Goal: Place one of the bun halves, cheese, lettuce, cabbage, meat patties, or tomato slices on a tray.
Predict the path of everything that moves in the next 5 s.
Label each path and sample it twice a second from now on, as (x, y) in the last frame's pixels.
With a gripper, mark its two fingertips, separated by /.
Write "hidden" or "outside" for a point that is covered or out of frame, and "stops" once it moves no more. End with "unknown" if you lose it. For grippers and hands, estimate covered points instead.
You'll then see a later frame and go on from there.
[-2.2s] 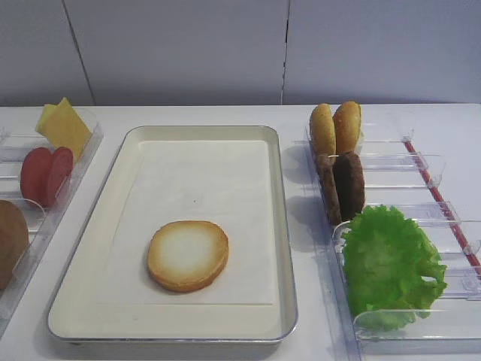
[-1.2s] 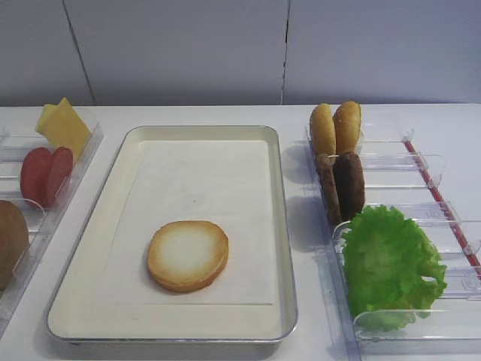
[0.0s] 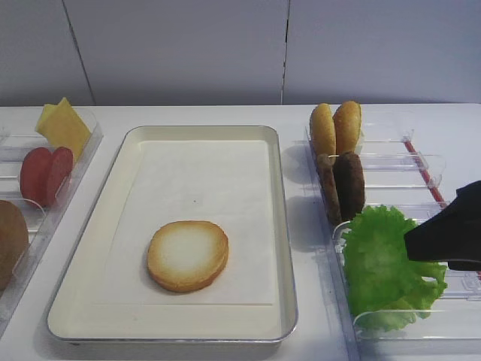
green lettuce leaf: (384, 261) (384, 261) (384, 261) (384, 261) (384, 253) (374, 223) (326, 197) (264, 202) (192, 216) (150, 234) (134, 249)
robot's right gripper: (410, 253)/(444, 264) (394, 247)/(424, 259) (387, 245)/(414, 256) (386, 250)/(406, 258) (394, 244)/(398, 245) (383, 203)/(386, 204) (329, 178)/(332, 179) (267, 181)/(271, 182) (174, 198)/(179, 198) (125, 214)/(129, 214) (145, 230)/(149, 230)

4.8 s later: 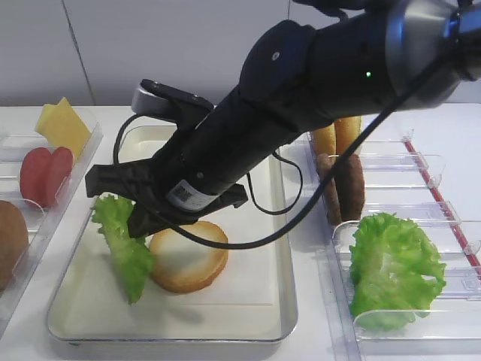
green lettuce leaf: (125, 245) (146, 252) (164, 252) (179, 250) stops
robot's right gripper: (133, 230)/(137, 230) (166, 231)/(170, 231) (187, 229)/(191, 229) (199, 229)/(203, 228) (183, 236)/(224, 227) (191, 218)/(232, 204) (227, 191)/(270, 171) (266, 164)/(312, 140) (409, 203)/(461, 174) outside outside

